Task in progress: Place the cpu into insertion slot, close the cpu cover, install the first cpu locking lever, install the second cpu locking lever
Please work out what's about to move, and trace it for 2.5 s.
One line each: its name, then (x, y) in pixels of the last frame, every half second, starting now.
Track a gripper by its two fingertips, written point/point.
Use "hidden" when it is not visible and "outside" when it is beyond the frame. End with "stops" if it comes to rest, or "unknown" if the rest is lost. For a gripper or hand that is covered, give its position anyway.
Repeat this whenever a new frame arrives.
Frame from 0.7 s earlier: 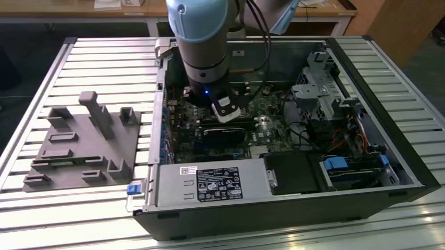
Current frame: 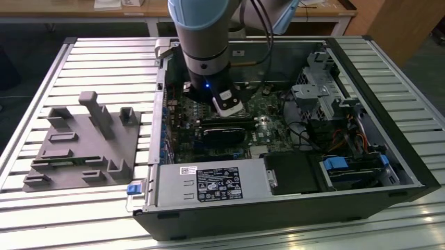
gripper: (216, 114)/(216, 114) (221, 116)/(221, 116) (222, 113)/(222, 113) (223, 112)/(223, 112) (226, 111)/(226, 111) (229, 109)/(229, 109)

